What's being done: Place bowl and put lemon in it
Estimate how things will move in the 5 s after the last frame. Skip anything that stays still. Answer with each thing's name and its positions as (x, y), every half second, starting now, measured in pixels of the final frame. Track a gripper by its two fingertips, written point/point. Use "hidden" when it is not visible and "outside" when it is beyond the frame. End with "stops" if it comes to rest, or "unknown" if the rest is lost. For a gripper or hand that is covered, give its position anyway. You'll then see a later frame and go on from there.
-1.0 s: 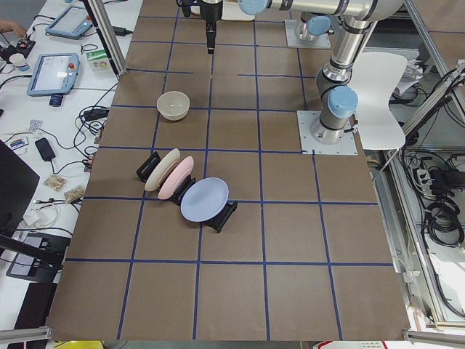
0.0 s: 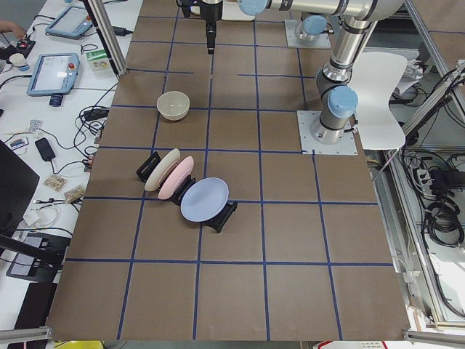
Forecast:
cream bowl: (173, 105) (173, 105) (173, 105) (173, 105) (173, 105) (173, 105) (173, 105) (174, 100) (189, 81) (200, 70) (204, 68)
yellow lemon: hidden hidden hidden hidden hidden hidden hidden hidden (209, 0) (210, 2) (209, 13)
robot's left gripper: (211, 54)/(211, 38) (211, 54)/(211, 38) (210, 55)/(210, 39) (202, 71)/(204, 55) (176, 107)/(179, 91) (168, 125)/(171, 110) (173, 125)/(175, 118) (174, 115)/(174, 115) (189, 87)/(189, 87) (205, 81)/(205, 81) (206, 78)/(206, 78)
robot's right gripper: outside outside outside (208, 6)/outside (207, 8)/(206, 3) (206, 2)/outside outside outside (209, 1)/outside (211, 7)/(212, 1) (211, 19)/(213, 13)

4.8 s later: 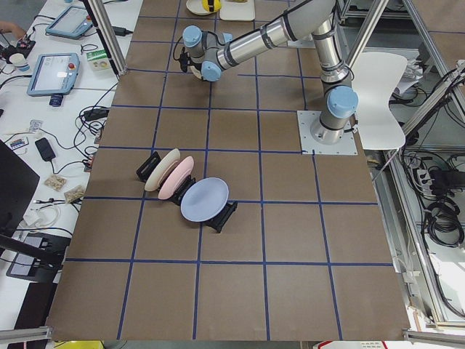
yellow lemon: (210, 4) (207, 25) (205, 45) (203, 61) (205, 66) stops
robot's left gripper: (207, 79)/(207, 79) (200, 78)/(199, 70) (196, 68)/(199, 53) (204, 51)/(207, 37) (207, 51)/(209, 36) (207, 52)/(208, 37) stops
robot's right gripper: (212, 13)/(214, 7) (209, 28)/(211, 22) (207, 52)/(209, 45) (204, 70)/(204, 63) (207, 73)/(207, 66) (206, 59)/(207, 47) (217, 14)/(220, 3) outside stops

